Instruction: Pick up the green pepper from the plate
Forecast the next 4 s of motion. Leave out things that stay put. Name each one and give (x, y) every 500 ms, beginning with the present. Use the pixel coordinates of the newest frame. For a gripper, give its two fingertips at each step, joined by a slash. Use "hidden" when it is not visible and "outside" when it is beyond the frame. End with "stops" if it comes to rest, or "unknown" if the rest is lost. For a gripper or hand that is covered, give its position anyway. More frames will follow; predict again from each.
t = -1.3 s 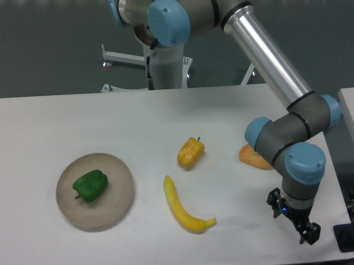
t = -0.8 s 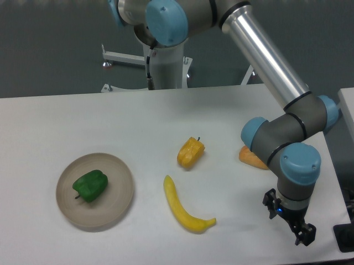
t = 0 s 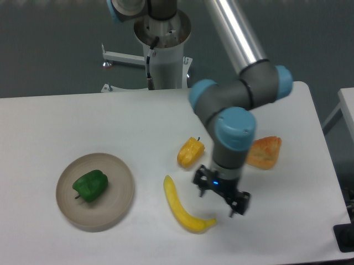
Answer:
green pepper: (90, 185) (90, 185) (90, 185) (90, 185) (90, 185) (89, 185) (96, 185) (129, 185) (162, 184)
gripper: (232, 214)/(204, 196) (165, 195)/(140, 176) (129, 189)/(108, 169) (110, 185)/(88, 167) (104, 186)/(83, 167) (102, 188)/(80, 171) (98, 189)/(83, 177) (95, 186)/(86, 180) (164, 185)/(154, 177)

